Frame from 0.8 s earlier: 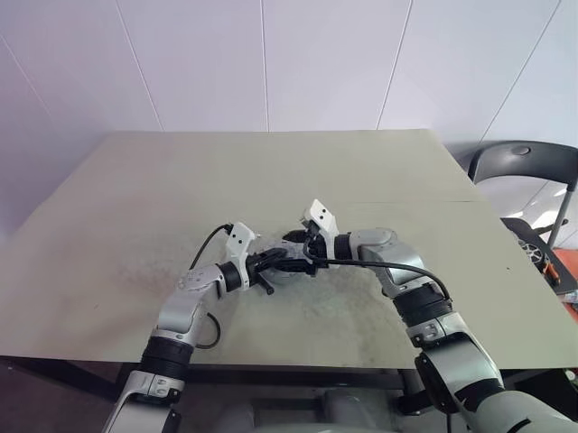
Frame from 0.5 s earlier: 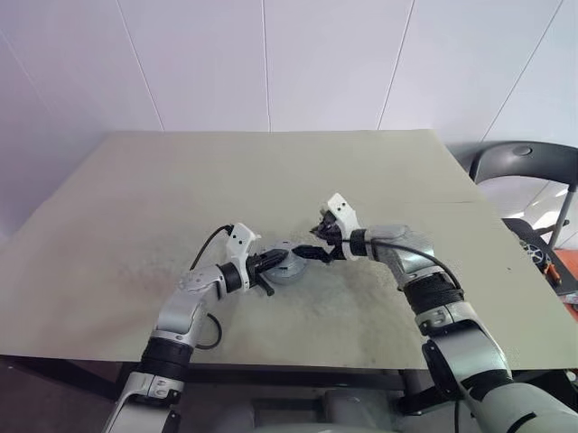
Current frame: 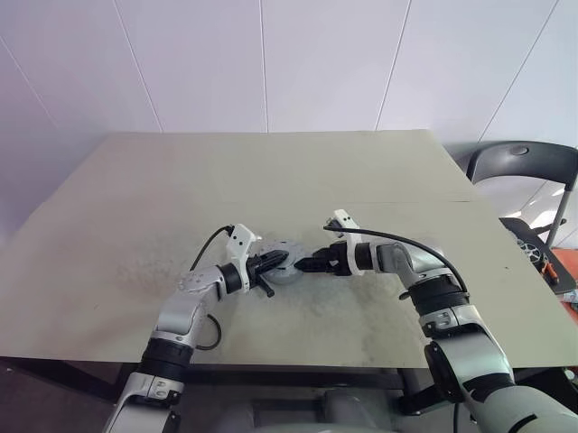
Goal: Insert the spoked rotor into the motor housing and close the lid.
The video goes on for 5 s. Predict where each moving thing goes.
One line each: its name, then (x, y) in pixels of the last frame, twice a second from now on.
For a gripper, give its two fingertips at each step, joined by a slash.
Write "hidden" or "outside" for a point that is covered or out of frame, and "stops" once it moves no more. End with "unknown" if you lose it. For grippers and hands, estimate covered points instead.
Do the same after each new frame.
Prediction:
gray round motor housing with lid: (283, 262) (279, 264) (275, 265) (271, 263) (266, 242) (266, 222) (266, 207) (262, 216) (262, 221) (264, 223) (255, 223)
left gripper: (289, 253)/(281, 262) (286, 250)/(278, 260) (283, 248)/(276, 258) (278, 241)/(273, 252) (243, 210)/(239, 222) (245, 200)/(242, 213) (256, 198)/(252, 211) (255, 203)/(251, 216) (257, 207)/(252, 220) (259, 209)/(255, 222) (247, 209)/(243, 223)
right gripper: (294, 265)/(312, 254) (287, 270)/(299, 265) (280, 274)/(287, 276) (277, 275)/(283, 279) (272, 255)/(281, 263) (271, 235)/(279, 246) (270, 220)/(275, 233) (268, 231)/(273, 242) (267, 236)/(274, 247) (268, 232)/(274, 245) (272, 214)/(276, 229)

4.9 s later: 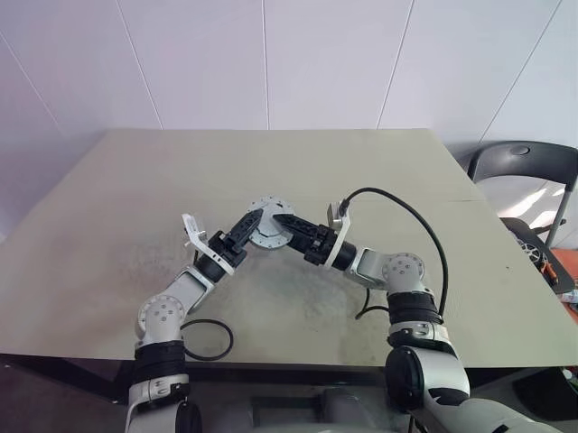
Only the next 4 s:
gray round motor housing with lid: (270, 223) (196, 225) (170, 221) (176, 224) (177, 229) (173, 232) stops
left gripper: (263, 208)/(258, 222) (184, 213)/(184, 226) (158, 210)/(159, 222) (165, 211)/(165, 224) (161, 215)/(162, 228) (142, 217)/(148, 231) (167, 212)/(188, 224) (189, 209)/(220, 222) (192, 209)/(223, 224)
right gripper: (273, 216)/(277, 231) (270, 209)/(270, 223) (269, 205)/(267, 219) (268, 205)/(267, 218) (268, 205)/(269, 218) (268, 205)/(272, 217) (275, 208)/(290, 206) (280, 224)/(301, 208) (278, 236)/(297, 215)

